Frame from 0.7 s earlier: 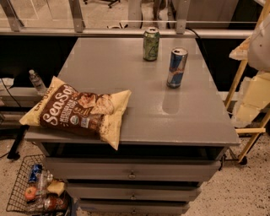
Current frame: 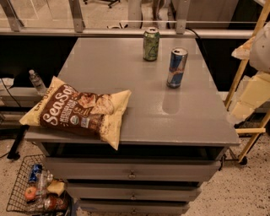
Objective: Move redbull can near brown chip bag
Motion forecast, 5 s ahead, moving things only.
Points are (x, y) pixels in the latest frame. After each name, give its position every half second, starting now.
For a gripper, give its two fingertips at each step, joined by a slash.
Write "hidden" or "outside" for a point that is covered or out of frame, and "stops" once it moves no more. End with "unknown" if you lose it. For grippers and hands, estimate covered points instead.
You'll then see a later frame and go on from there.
blue and silver Red Bull can: (177, 68) (177, 68) (177, 68) (177, 68) (177, 68) (177, 68) (177, 68) (177, 68) (178, 67) (180, 58) (170, 55)
robot gripper with yellow fingers: (229, 121)/(232, 54) (216, 98)/(234, 46) (202, 75)/(235, 37) (198, 72)/(233, 36) (189, 70)/(223, 37) (176, 68)/(210, 39) (163, 66)/(197, 40) (161, 64)/(179, 50) (164, 62)/(174, 54) (166, 52)/(176, 43) (156, 50)/(166, 41)

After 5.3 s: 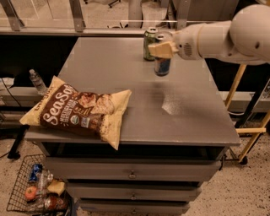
blue and silver Red Bull can: (163, 54) (144, 52) (124, 51) (110, 61) (100, 69) (95, 74) (94, 78) stops
brown and yellow chip bag: (78, 112) (78, 112) (78, 112) (78, 112) (78, 112) (78, 112) (78, 112) (77, 115) (76, 116) stops
robot gripper with yellow fingers: (148, 49)/(159, 39) (129, 49)/(139, 37) (109, 48)/(120, 35) (95, 61)/(105, 46) (85, 69)/(95, 53) (80, 75)/(90, 58) (78, 80)/(89, 63) (78, 80)/(89, 63) (77, 80)/(89, 63) (74, 82)/(87, 64) (72, 87)/(89, 60)

